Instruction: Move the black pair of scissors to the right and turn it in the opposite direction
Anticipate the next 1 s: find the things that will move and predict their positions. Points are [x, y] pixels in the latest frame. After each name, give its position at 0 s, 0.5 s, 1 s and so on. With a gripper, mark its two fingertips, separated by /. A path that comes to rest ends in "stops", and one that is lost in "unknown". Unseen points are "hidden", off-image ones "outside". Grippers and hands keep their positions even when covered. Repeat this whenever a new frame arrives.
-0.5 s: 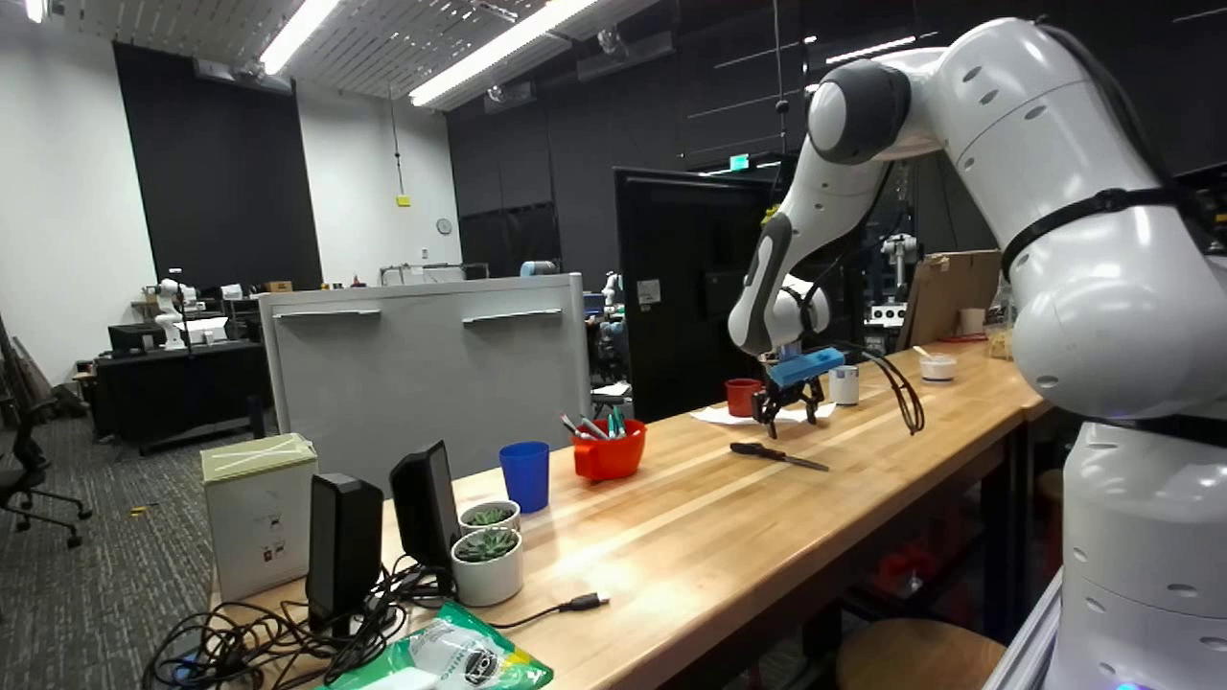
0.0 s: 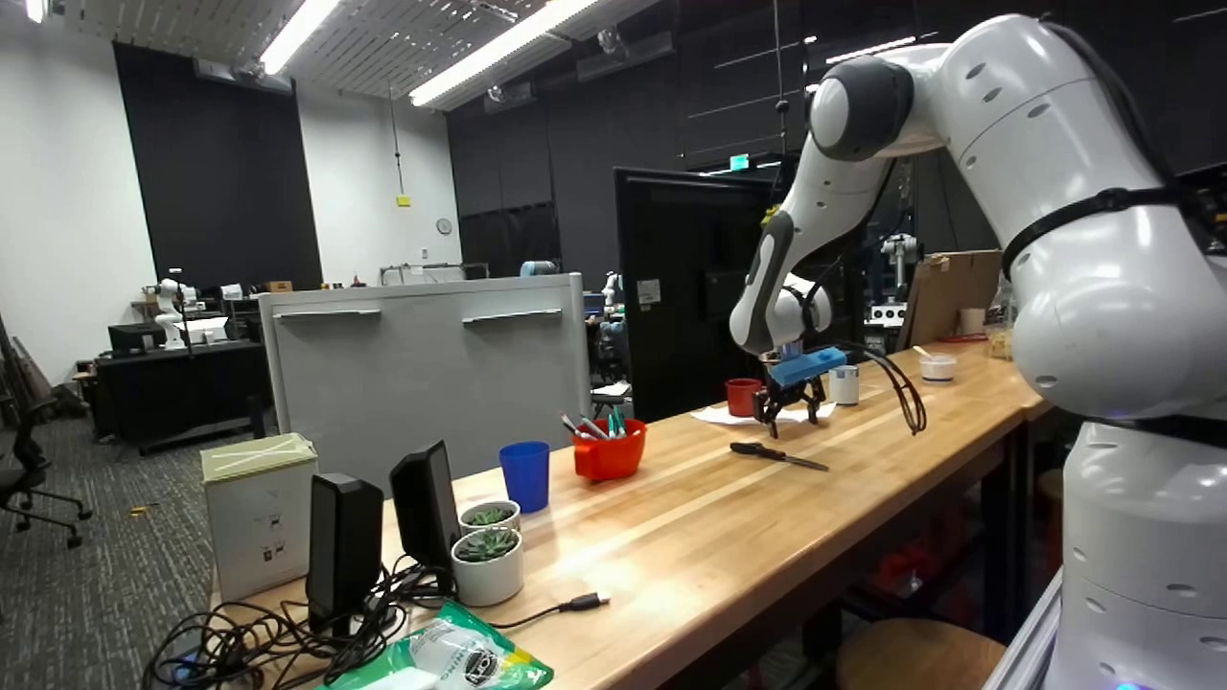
gripper: [812, 424]/[777, 437] [809, 412]/[774, 426] [782, 389]/[754, 403]

